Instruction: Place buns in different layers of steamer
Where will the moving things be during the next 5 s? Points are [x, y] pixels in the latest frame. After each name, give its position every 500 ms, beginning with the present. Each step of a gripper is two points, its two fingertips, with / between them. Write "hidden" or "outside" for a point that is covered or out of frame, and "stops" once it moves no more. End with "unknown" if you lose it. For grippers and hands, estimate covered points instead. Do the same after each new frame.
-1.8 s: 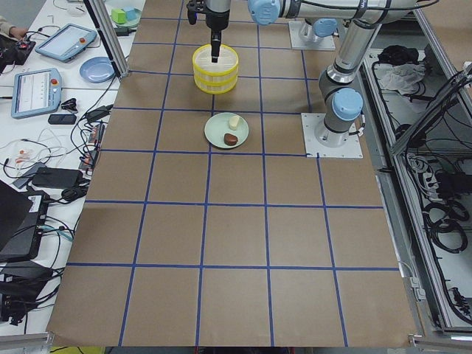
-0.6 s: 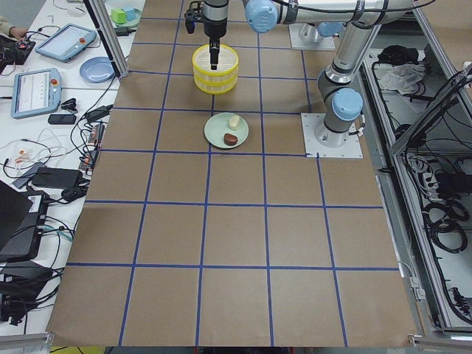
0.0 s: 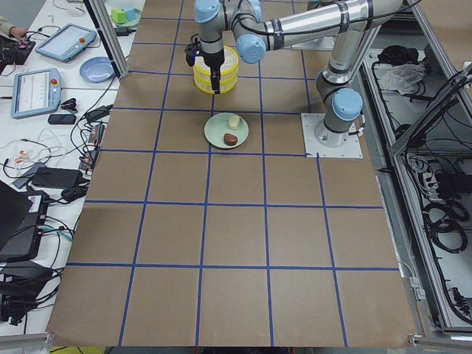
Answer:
yellow steamer layer with white liner: [215, 63] [217, 49] [219, 34] [224, 22] [230, 12] [236, 2] [237, 0] [237, 0] [237, 0] [237, 0] [233, 8]
robot's left gripper: [218, 92]/[218, 76] [222, 107]/[222, 92] [230, 118]/[230, 102] [233, 124]/[233, 109] [236, 126]/[236, 116] [233, 126]/[232, 123] [218, 109]/[217, 108] [210, 81]/[209, 80] [210, 68]/[209, 66] [214, 68]/[211, 60] [207, 82]/[203, 66]
robot's right gripper: [218, 49]/[219, 39] [218, 51]/[219, 47] [218, 32]/[218, 31] outside outside outside outside outside outside outside outside

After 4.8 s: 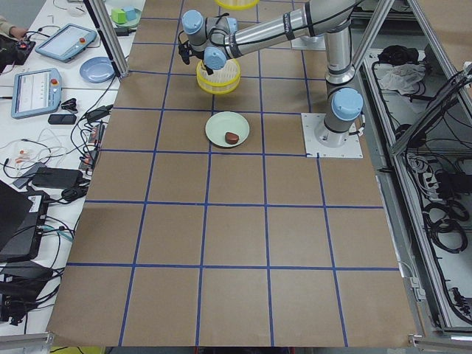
brown bun: [232, 138] [232, 138] [232, 138] [232, 138] [232, 138] [230, 136] [225, 127] [217, 107] [215, 86] [212, 65] [213, 59]
yellow steamer layer with white liner: [237, 0] [225, 24] [214, 48] [215, 54] [216, 60] [216, 64] [215, 63] [218, 66] stops
robot's left gripper: [211, 74]/[205, 59] [205, 100]/[204, 85] [216, 126]/[219, 111] [226, 138]/[231, 123] [226, 142]/[231, 127] [230, 138]/[231, 134] [221, 128]/[222, 126] [215, 107]/[215, 106] [212, 82]/[212, 80] [211, 61]/[210, 59] [212, 58]/[211, 56]
robot's right gripper: outside [221, 1]/outside [216, 33]/[216, 32] [216, 47]/[217, 46] stops

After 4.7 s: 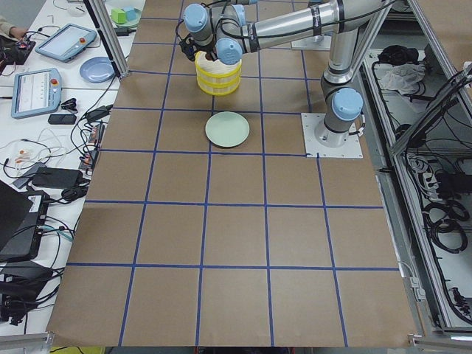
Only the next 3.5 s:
brown bun: [212, 56] [213, 61] [215, 66] [216, 69] stops
robot's left gripper: [212, 57]/[211, 55] [212, 59]/[211, 57] [217, 62]/[213, 57] [214, 67]/[204, 52] [209, 77]/[206, 62] [213, 76]/[216, 63] [221, 62]/[225, 48] [223, 60]/[226, 45]
robot's right gripper: [217, 49]/[217, 48] [217, 50]/[217, 48] [214, 30]/[212, 19] outside outside stops

